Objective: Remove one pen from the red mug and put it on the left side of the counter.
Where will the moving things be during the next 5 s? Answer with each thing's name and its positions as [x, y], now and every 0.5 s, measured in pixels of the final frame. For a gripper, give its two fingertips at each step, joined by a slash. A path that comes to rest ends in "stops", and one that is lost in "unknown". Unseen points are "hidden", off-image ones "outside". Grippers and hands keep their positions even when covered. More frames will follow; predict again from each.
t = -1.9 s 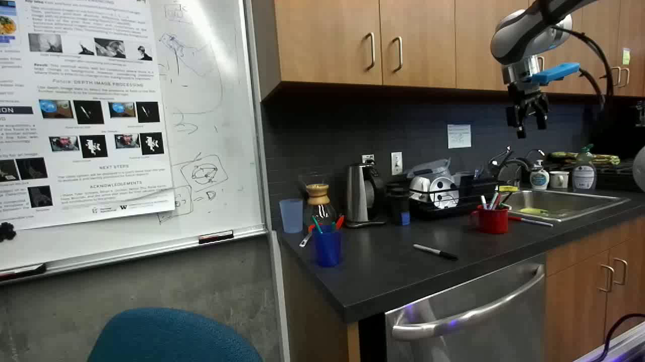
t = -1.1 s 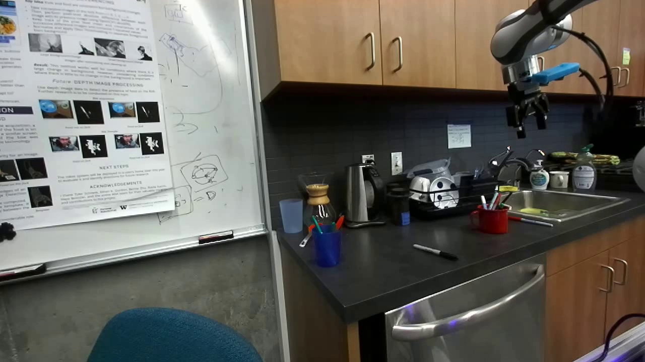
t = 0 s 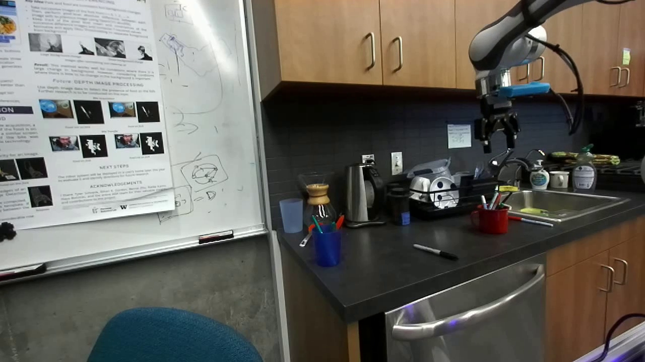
gripper: [510, 149]/[489, 154] [507, 164]/[484, 166] [507, 176]/[484, 179] [509, 187]/[485, 190] [509, 189]/[486, 192] [515, 196]/[492, 198] [515, 202]/[491, 204] [517, 205]/[493, 207] [515, 205]/[491, 207] [509, 212]/[497, 213] [505, 213]/[502, 213]

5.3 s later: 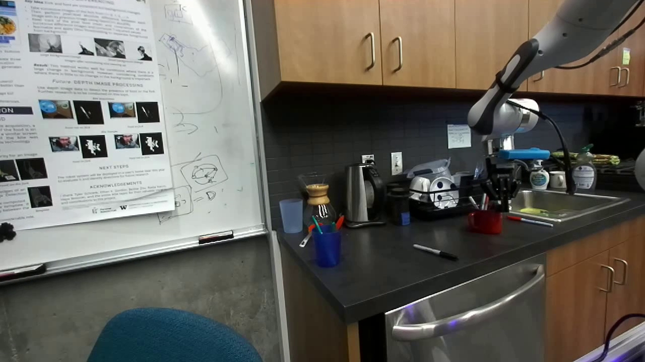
green marker pen: [492, 212] [491, 207] [493, 195] [495, 181] [494, 174] [484, 180] [475, 195] [469, 208] [468, 218] [477, 238] [482, 247]
gripper: [505, 213]/[502, 213] [504, 205]/[501, 205] [510, 187]/[507, 187] [518, 171]/[515, 171] [509, 164]/[507, 164] [499, 173]/[497, 173] [486, 194]/[483, 194] [483, 208]/[481, 208] [480, 218]/[478, 219] [481, 226]/[476, 228] [485, 222]/[472, 228]

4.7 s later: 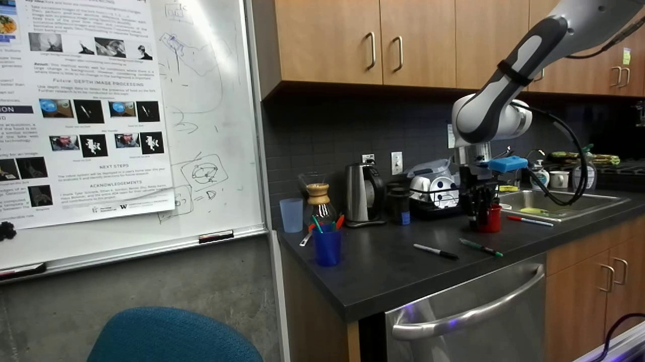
green marker pen: [482, 247] [482, 247] [483, 247] [483, 247] [483, 247] [483, 247] [483, 247] [483, 247] [478, 244] [467, 240] [457, 240]
gripper: [483, 225]/[474, 229] [486, 219]/[471, 226] [490, 220]/[474, 225] [494, 223]/[478, 228] [497, 230]/[480, 235] [500, 238]/[484, 244] [502, 245]/[487, 250] [497, 251]/[492, 253] [491, 248]/[488, 249] [480, 242]/[477, 243] [471, 239]/[467, 241]

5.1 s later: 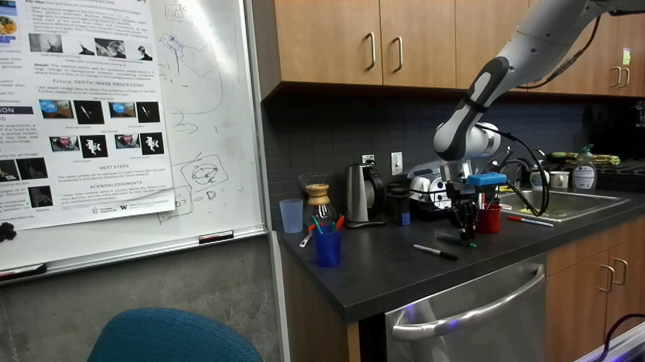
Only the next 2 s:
gripper: [471, 239]/[465, 240] [470, 230]/[456, 234] [479, 211]/[461, 214] [497, 191]/[477, 194] [507, 175]/[488, 179]

